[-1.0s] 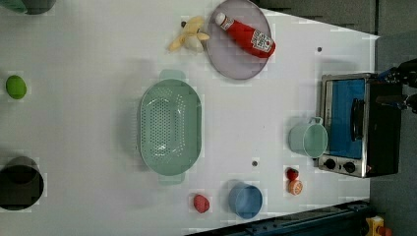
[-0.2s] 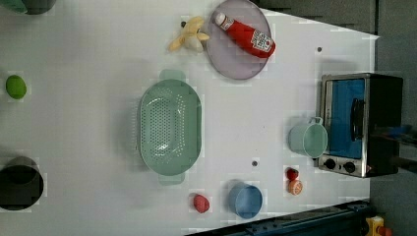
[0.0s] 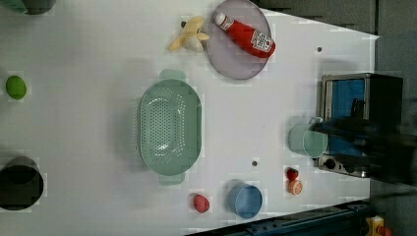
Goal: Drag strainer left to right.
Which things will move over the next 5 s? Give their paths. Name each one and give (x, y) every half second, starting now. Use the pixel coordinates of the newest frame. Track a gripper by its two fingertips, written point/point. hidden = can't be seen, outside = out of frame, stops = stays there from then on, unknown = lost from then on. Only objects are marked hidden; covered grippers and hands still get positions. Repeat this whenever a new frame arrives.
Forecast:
green oval strainer: (169, 127) (169, 127) (169, 127) (169, 127) (174, 132) (194, 132) (216, 131) (240, 127) (254, 127) (267, 126) (281, 125)
black robot gripper: (310, 128)/(330, 158) (198, 141)/(219, 172) (177, 130)/(186, 163) (176, 123)/(182, 154) (183, 123)/(188, 154) (204, 121)/(207, 151) (227, 118)/(228, 148) (246, 116)/(247, 142) (260, 114)/(262, 141) (273, 113)/(277, 139) (286, 112)/(292, 138)

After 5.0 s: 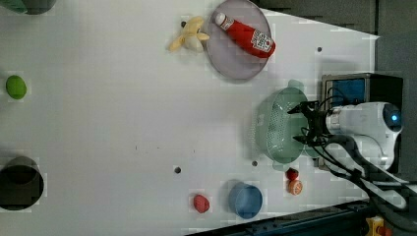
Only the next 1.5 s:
black robot gripper: (287, 112)/(293, 138) (326, 117)/(337, 146) (363, 126)/(379, 156) (388, 140)/(404, 169)

